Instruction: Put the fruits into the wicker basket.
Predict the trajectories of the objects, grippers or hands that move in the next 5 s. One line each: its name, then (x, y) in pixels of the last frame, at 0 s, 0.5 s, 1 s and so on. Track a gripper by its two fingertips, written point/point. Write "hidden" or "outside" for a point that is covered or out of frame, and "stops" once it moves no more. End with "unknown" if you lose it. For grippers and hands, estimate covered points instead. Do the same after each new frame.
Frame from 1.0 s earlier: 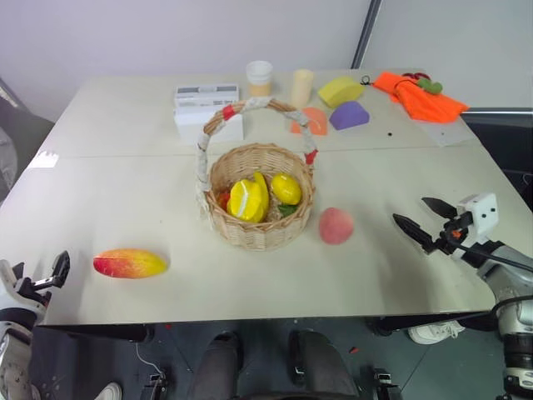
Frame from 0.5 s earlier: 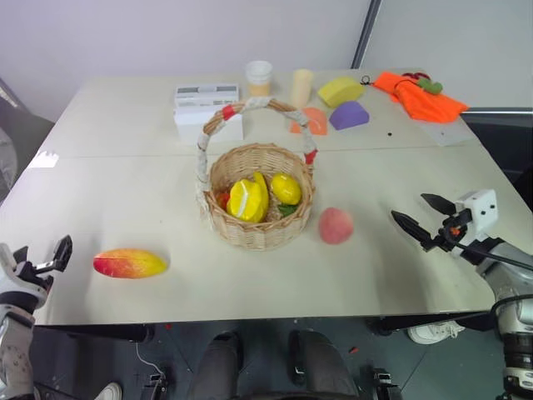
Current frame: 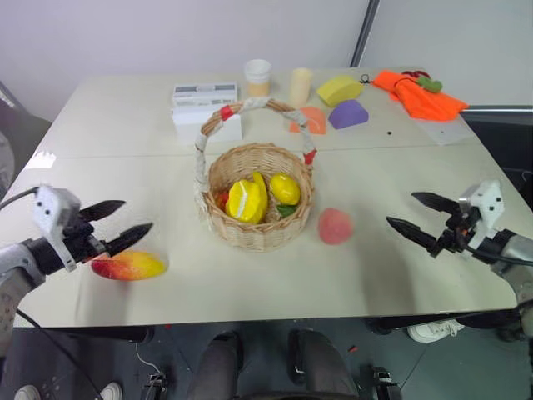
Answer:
red and yellow mango: (129, 263) (129, 263) (124, 265) (136, 244) (255, 153) (281, 188) (274, 198) (274, 198) (274, 198) (279, 192) (287, 183)
pink peach: (334, 225) (334, 225) (334, 225) (334, 225) (334, 225) (334, 225) (332, 225) (323, 219) (323, 191) (294, 178) (293, 172)
wicker basket with handle: (257, 185) (257, 185) (257, 185) (257, 185) (257, 185) (257, 185) (257, 185) (257, 185) (257, 185) (263, 177) (274, 164)
left gripper: (126, 202)/(153, 223) (128, 238)/(132, 275) (123, 246)/(125, 277) (132, 229)/(138, 256) (242, 143)/(263, 168) (259, 147)/(285, 181) (222, 189)/(241, 225) (210, 205)/(227, 242) (188, 197)/(206, 229) (186, 193)/(207, 222) (190, 191)/(212, 220)
right gripper: (411, 193)/(386, 217) (390, 202)/(371, 233) (380, 208)/(365, 242) (361, 212)/(351, 253) (355, 214)/(347, 257) (356, 206)/(343, 245) (352, 199)/(331, 225) (333, 199)/(316, 221) (336, 173)/(320, 195) (313, 156)/(299, 173) (329, 145)/(316, 156)

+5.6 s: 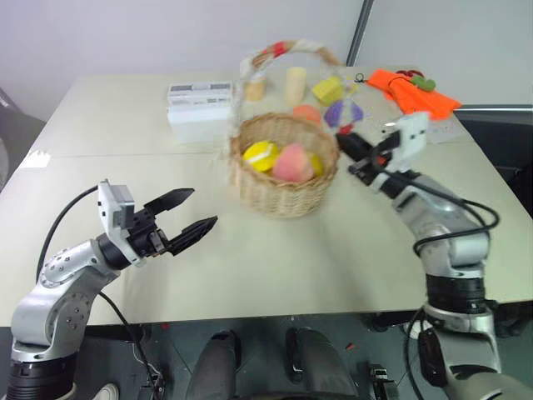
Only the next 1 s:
red and yellow mango: (297, 171) (415, 152) (410, 151)
pink peach: (292, 164) (409, 144) (397, 145)
wicker basket with handle: (286, 148) (412, 133) (410, 133)
left gripper: (195, 190)/(218, 217) (208, 187)/(231, 215) (156, 197)/(185, 210)
right gripper: (348, 132)/(336, 134) (460, 132)/(452, 133) (444, 176)/(415, 188)

